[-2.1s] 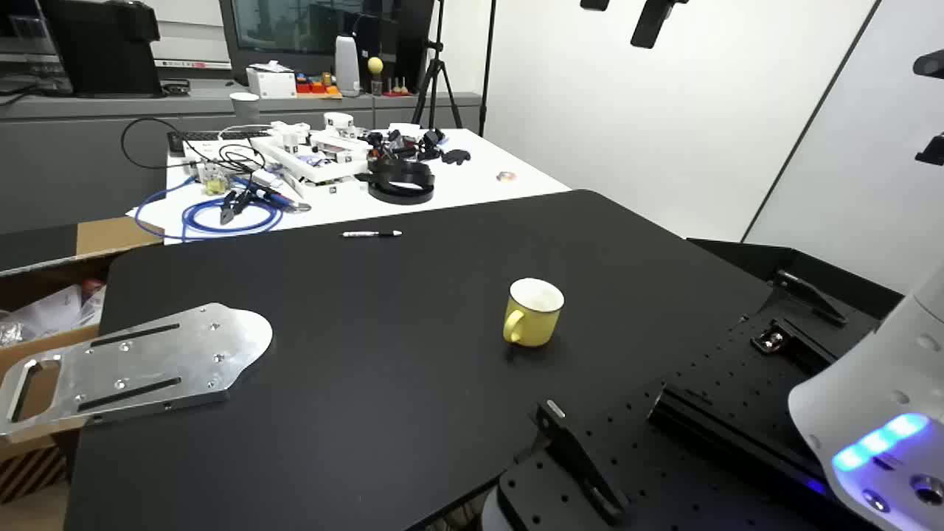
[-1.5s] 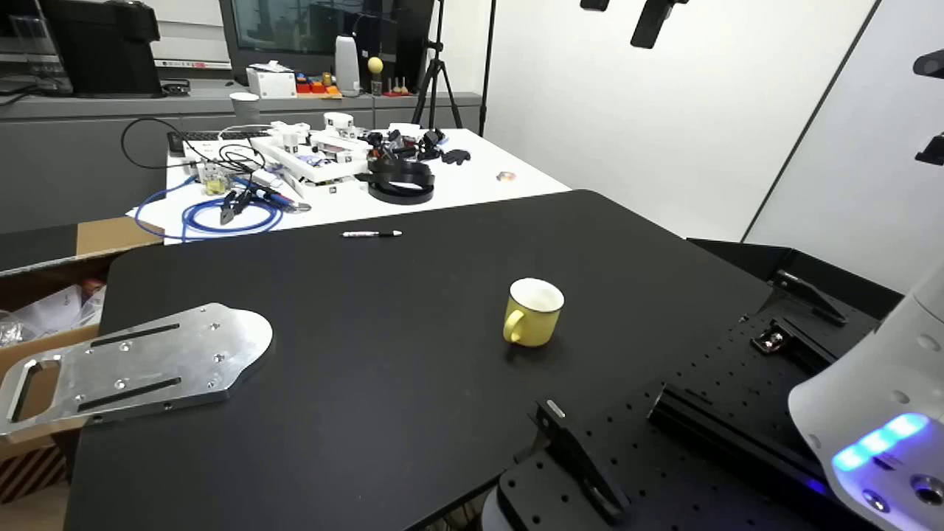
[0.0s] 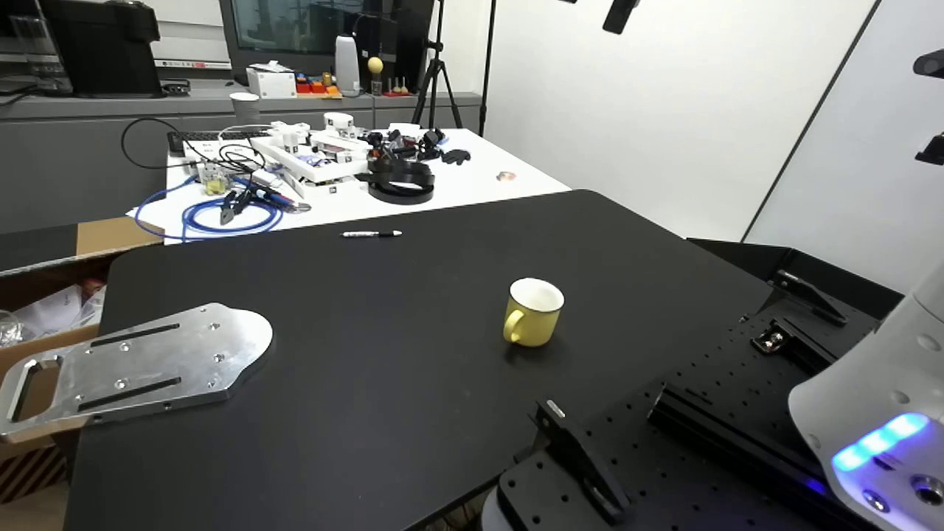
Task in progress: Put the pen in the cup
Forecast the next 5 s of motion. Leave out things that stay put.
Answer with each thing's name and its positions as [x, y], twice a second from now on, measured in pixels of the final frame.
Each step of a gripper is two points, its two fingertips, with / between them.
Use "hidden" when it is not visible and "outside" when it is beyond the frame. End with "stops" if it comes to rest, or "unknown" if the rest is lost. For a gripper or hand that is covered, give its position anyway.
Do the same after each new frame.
gripper: [607, 28]/outside [542, 23]/[512, 9] [505, 28]/[494, 28] [490, 14]/[489, 20] [489, 13]/[489, 19] [466, 11]/[471, 21] [426, 28]/[435, 42] [413, 51]/[423, 64] [413, 49]/[424, 63] [404, 59]/[415, 75] [393, 86]/[407, 105]

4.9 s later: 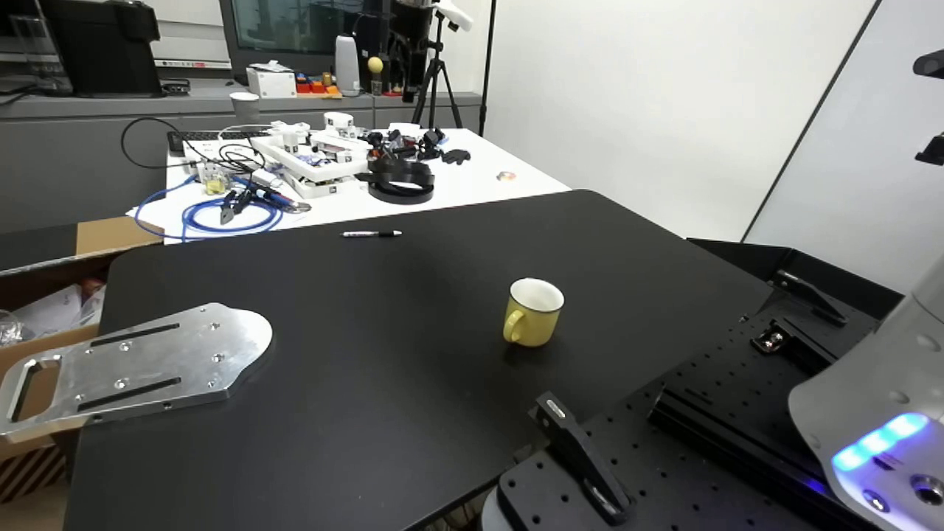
gripper: [394, 82]/[407, 101] [379, 106]/[394, 125] [370, 111]/[386, 130] [370, 111]/[386, 129] [368, 122]/[383, 143] [369, 166]/[383, 189] [375, 190]/[388, 213] [382, 210]/[396, 231] [383, 213]/[397, 234] stops

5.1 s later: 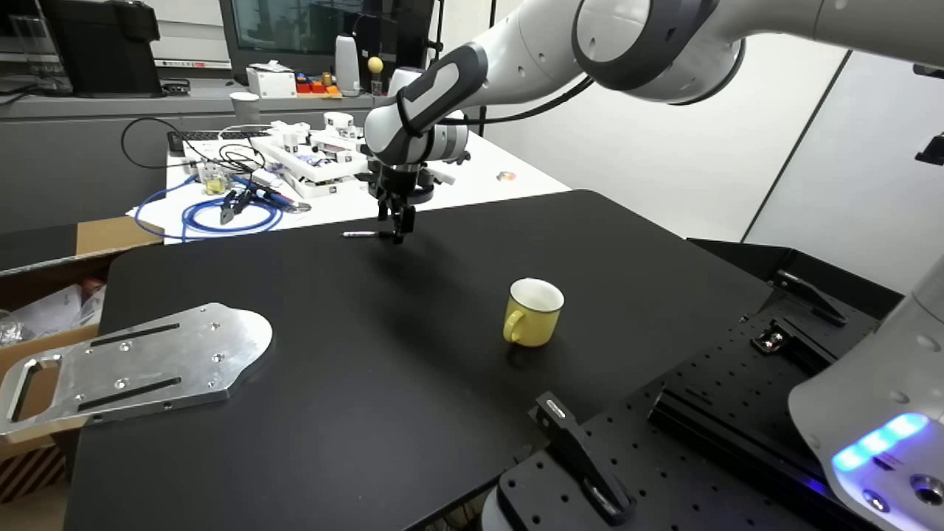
gripper: [383, 219]/[398, 241] [383, 223]/[399, 245] [384, 228]/[399, 251] [383, 230]/[399, 253] [388, 242]/[405, 261] [388, 243]/[405, 260] [378, 219]/[393, 239] [387, 210]/[395, 233] [395, 215]/[392, 237] [396, 220]/[387, 241] [394, 229]/[386, 244]

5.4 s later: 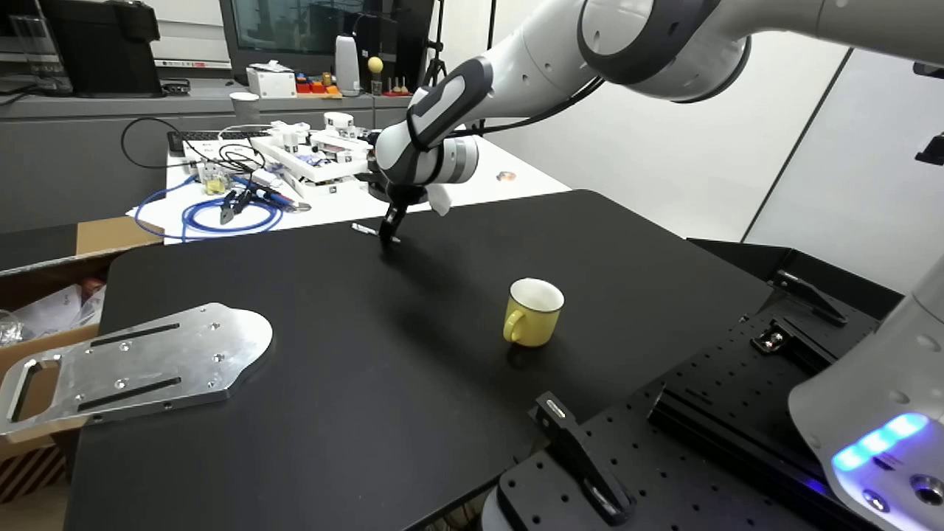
black and white pen: [376, 233] [376, 235] [390, 242] [413, 242] [441, 221] [455, 209] [437, 212] [425, 227] [432, 239] [457, 236] [485, 230]
gripper: [391, 234]/[386, 241] [390, 235]/[389, 237] [402, 240]/[402, 242] [429, 238]/[429, 239] [455, 217]/[457, 217] [470, 206]/[473, 206] [455, 205]/[457, 205] [437, 222]/[440, 223] [446, 232]/[449, 233] [473, 227]/[477, 228] [499, 221]/[503, 221]

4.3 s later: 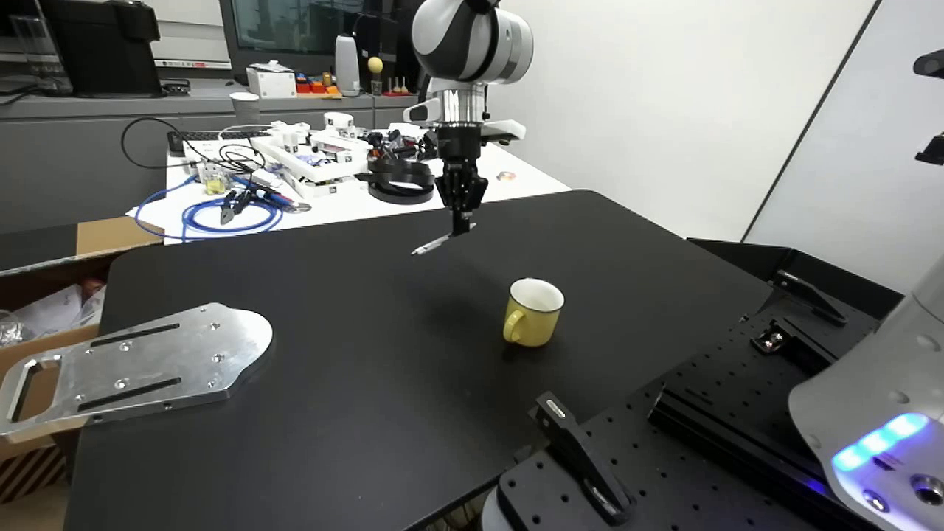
black and white pen: [444, 239] [472, 233] [494, 229] [500, 229] [500, 230] [500, 231] [500, 231] [513, 232] [529, 233] [539, 235] [545, 240]
gripper: [458, 230]/[462, 231] [488, 223]/[492, 224] [511, 219]/[515, 220] [515, 222]/[519, 222] [514, 222]/[519, 222] [514, 222]/[519, 222] [515, 222]/[519, 223] [522, 220]/[526, 220] [538, 217]/[542, 218] [547, 222]/[552, 223] [552, 225]/[557, 226]

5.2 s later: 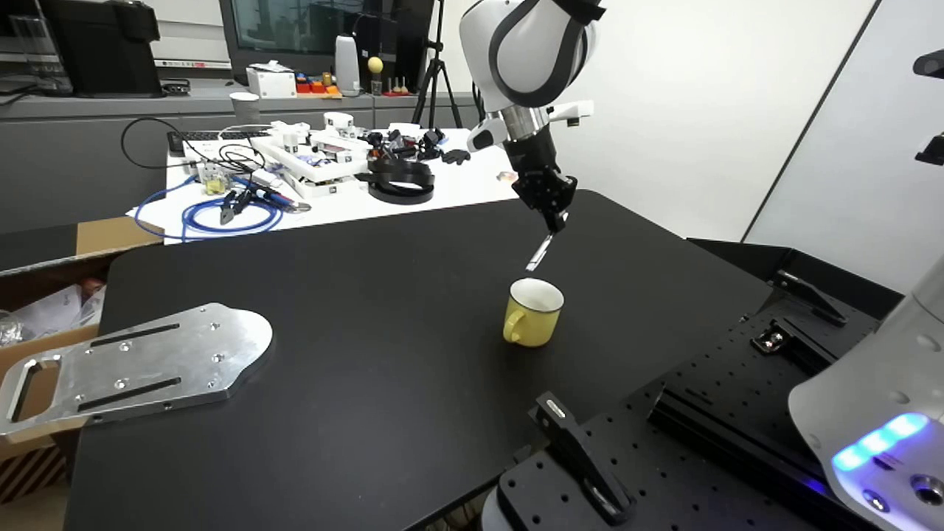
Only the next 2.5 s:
black and white pen: [547, 242] [551, 257] [558, 271] [556, 282] [550, 289] [544, 294]
gripper: [552, 226]/[557, 227] [554, 235]/[560, 236] [563, 247]/[568, 247] [561, 257]/[566, 258] [555, 265]/[560, 266] [548, 270]/[561, 271]

